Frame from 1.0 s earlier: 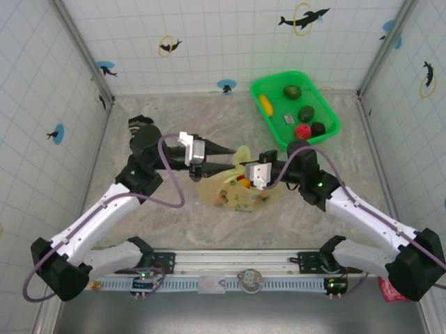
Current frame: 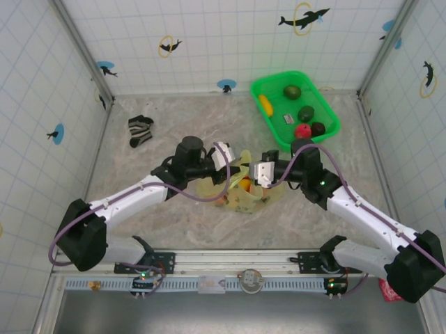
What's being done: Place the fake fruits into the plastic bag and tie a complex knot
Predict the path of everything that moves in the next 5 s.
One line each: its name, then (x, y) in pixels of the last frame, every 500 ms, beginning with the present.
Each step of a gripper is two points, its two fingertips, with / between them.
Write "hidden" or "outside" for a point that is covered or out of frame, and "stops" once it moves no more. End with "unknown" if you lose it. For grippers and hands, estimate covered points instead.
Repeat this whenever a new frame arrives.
robot's left gripper: (240, 160)/(243, 168) (242, 161)/(244, 167) (244, 168)/(244, 168) (240, 167)/(240, 167) (233, 163)/(233, 163) (231, 163)/(231, 163) (231, 163)/(231, 163) (231, 163)/(231, 163) (209, 152)/(209, 152) (197, 151)/(197, 151) (185, 157)/(185, 157)
robot's right gripper: (242, 165)/(242, 165) (241, 166)/(241, 166) (241, 166)/(241, 165) (245, 171)/(246, 163) (248, 166)/(252, 161) (229, 180)/(238, 176) (226, 182)/(231, 180) (235, 178)/(236, 178) (257, 173)/(257, 173) (286, 173)/(287, 173) (293, 178)/(293, 178)

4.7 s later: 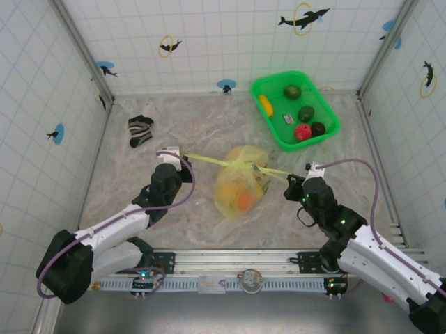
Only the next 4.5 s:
robot's left gripper: (185, 155)/(185, 155) (185, 156)/(185, 156) (184, 161)/(196, 162) (156, 143)/(183, 148) (134, 170)/(158, 167) (134, 177)/(157, 173) stops
robot's right gripper: (291, 175)/(291, 175) (295, 175)/(295, 175) (286, 172)/(301, 174) (292, 150)/(321, 147) (303, 164)/(330, 162) (309, 175)/(333, 178) (308, 173)/(332, 176) (307, 173)/(331, 175) (303, 172)/(326, 173) (303, 172)/(327, 173)

